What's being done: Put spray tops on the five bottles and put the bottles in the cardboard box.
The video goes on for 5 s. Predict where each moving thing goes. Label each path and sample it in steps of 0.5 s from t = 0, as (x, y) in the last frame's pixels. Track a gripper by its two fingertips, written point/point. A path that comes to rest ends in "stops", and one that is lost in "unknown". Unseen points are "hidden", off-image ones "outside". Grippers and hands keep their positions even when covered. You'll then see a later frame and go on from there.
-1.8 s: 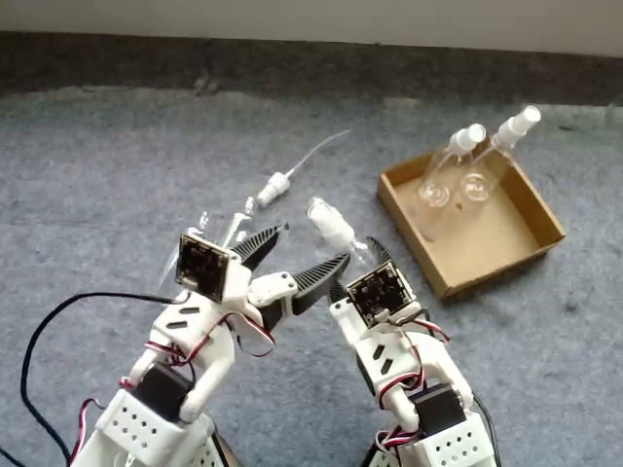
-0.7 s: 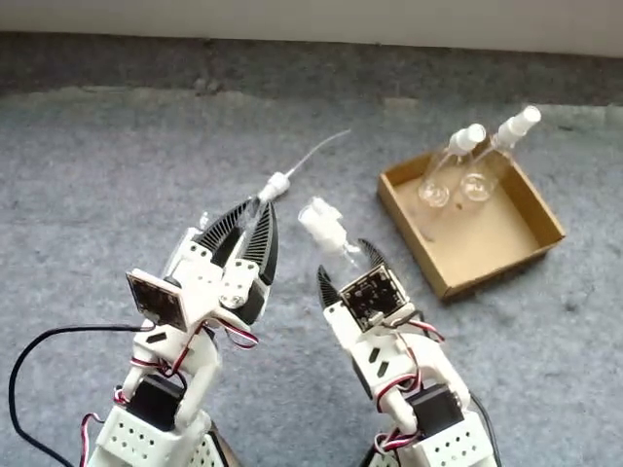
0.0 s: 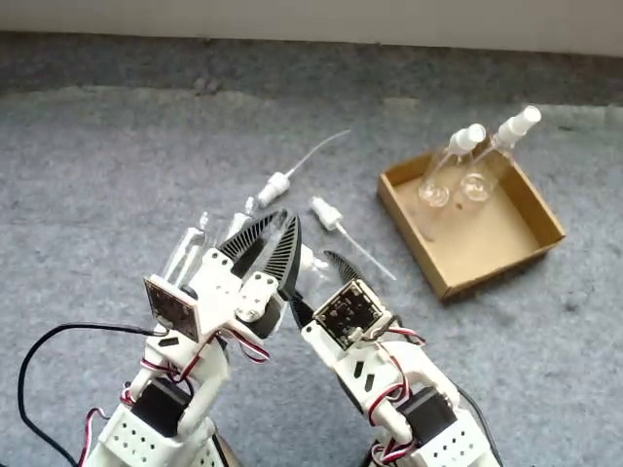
clear plastic bottle: (339, 288) (339, 288) (338, 287) (338, 287) (364, 282) (391, 267) (395, 226) (336, 223) (297, 240) (360, 226) (458, 219)
white spray top: (299, 255) (299, 255) (297, 257) (297, 258) (335, 241) (377, 208) (397, 157) (333, 154) (292, 186) (361, 180) (474, 171)
left gripper: (285, 209)/(297, 215) (287, 210)/(300, 216) (291, 213)/(304, 219) (260, 199)/(272, 203) (236, 188)/(249, 191) (271, 217)/(283, 222) (318, 256)/(328, 262) (333, 270)/(344, 277) (319, 258)/(331, 264) (305, 248)/(318, 253) (303, 246)/(315, 251)
right gripper: (291, 283)/(324, 251) (291, 283)/(324, 251) (295, 286)/(328, 252) (297, 288)/(331, 252) (326, 270)/(364, 246) (355, 237)/(402, 221) (360, 190)/(413, 183) (295, 194)/(348, 181) (248, 212)/(305, 193) (320, 193)/(377, 183) (438, 181)/(490, 186)

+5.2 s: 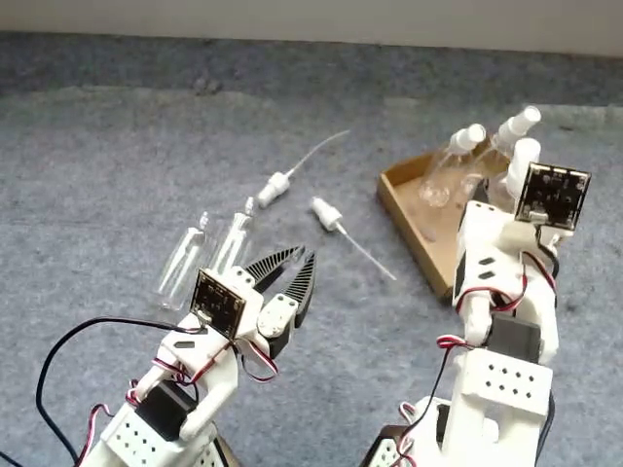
clear plastic bottle: (495, 222) (494, 245) (515, 215) (517, 209) (519, 206) stops
white spray top: (521, 174) (519, 202) (544, 173) (546, 168) stops
left gripper: (303, 246)/(315, 251) (303, 246)/(315, 251) (303, 246)/(315, 251) (303, 246)/(315, 251) (303, 246)/(315, 251) (303, 246)/(315, 251) (303, 246)/(315, 251) (302, 245)/(315, 252) (213, 216)/(228, 219) (145, 205)/(159, 205) (116, 210)/(131, 210)
right gripper: (483, 181)/(533, 193) (488, 198)/(533, 211) (510, 183)/(548, 197) (507, 184)/(545, 196) (507, 182)/(553, 196) (509, 178)/(570, 198) (510, 174)/(587, 199) (446, 186)/(495, 193) (379, 238)/(399, 238) (353, 265)/(366, 262) (318, 250)/(334, 244)

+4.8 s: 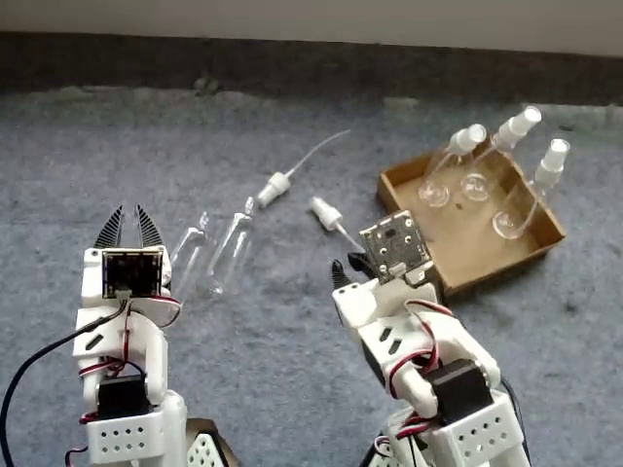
clear plastic bottle: (231, 250) (231, 250) (231, 250) (230, 252) (229, 253) (234, 238) (305, 197) (367, 118) (426, 94) (438, 166) (422, 260)
left gripper: (123, 204)/(137, 204) (107, 219)/(122, 218) (95, 232)/(110, 230) (101, 232)/(115, 230) (106, 232)/(121, 230) stops
right gripper: (336, 260)/(349, 254) (290, 234)/(311, 229) (252, 216)/(278, 212) (240, 223)/(269, 225) (228, 231)/(260, 238) (225, 216)/(256, 225) (283, 167)/(316, 161) (335, 84)/(382, 76) (396, 48)/(462, 40) (407, 124)/(471, 118) (394, 228)/(441, 221)

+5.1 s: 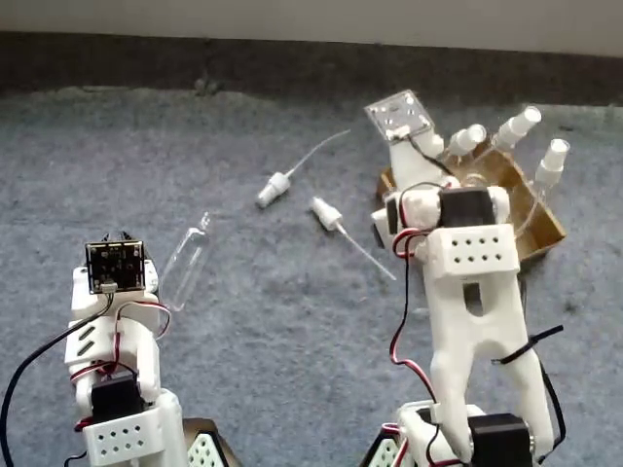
clear plastic bottle: (419, 278) (396, 308) (386, 326) (386, 331) (388, 335) (389, 331) (395, 316) (400, 300) (402, 293) stops
left gripper: (108, 233)/(123, 231) (108, 233)/(123, 231) (108, 233)/(123, 231) (108, 233)/(123, 231) (108, 233)/(123, 231) (112, 235)/(127, 233) (133, 248)/(148, 248) (153, 260)/(169, 262) (184, 263)/(199, 267) (237, 245)/(252, 250) (286, 219)/(302, 224)
right gripper: (391, 249)/(434, 241) (370, 289)/(406, 275) (361, 313)/(395, 295) (361, 318)/(395, 301) (363, 323)/(397, 305) (364, 317)/(400, 302) (369, 299)/(409, 288) (374, 281)/(419, 274) (376, 272)/(423, 268) stops

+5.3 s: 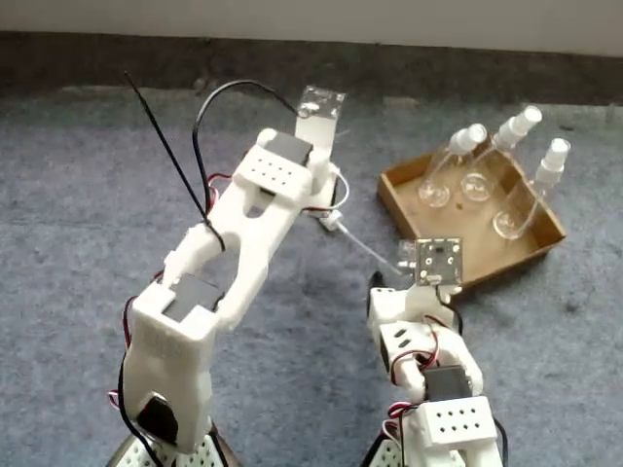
clear plastic bottle: (404, 293) (402, 294) (402, 294) (402, 294) (378, 279) (343, 267) (318, 266) (318, 269) stops
white spray top: (336, 223) (336, 223) (327, 227) (313, 226) (289, 213) (258, 201) (234, 186) (244, 146) (266, 141) (258, 162) (253, 156)
left gripper: (303, 207)/(319, 211) (304, 216)/(348, 210) (307, 219)/(339, 213) (304, 211)/(323, 211) (282, 192)/(303, 196) (250, 174)/(275, 178) (222, 152)/(254, 156) (222, 111)/(261, 115) (246, 105)/(283, 110) (232, 134)/(273, 137) (224, 133)/(263, 132)
right gripper: (377, 271)/(424, 269) (377, 271)/(422, 268) (377, 271)/(422, 268) (377, 271)/(422, 268) (349, 257)/(395, 248) (310, 250)/(354, 232) (283, 253)/(324, 228) (284, 256)/(325, 232) (284, 256)/(325, 232) (285, 258)/(326, 234) (285, 261)/(326, 237)

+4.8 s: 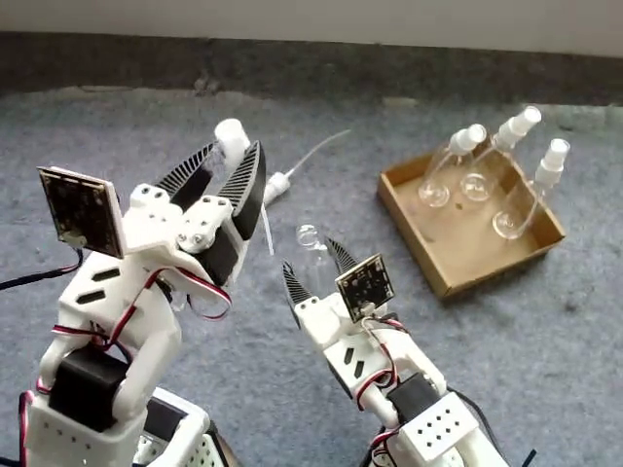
white spray top: (246, 163) (262, 144) (303, 157) (295, 152) (287, 148) (274, 144) (271, 155) (258, 142) (273, 155) (287, 185) (299, 217)
left gripper: (216, 142)/(258, 141) (236, 119)/(272, 118) (277, 131)/(313, 134) (269, 127)/(305, 129) (261, 122)/(297, 125) (244, 124)/(282, 123) (241, 135)/(278, 132) (223, 126)/(261, 117) (241, 138)/(278, 134) (259, 169)/(293, 167) (275, 202)/(306, 201)

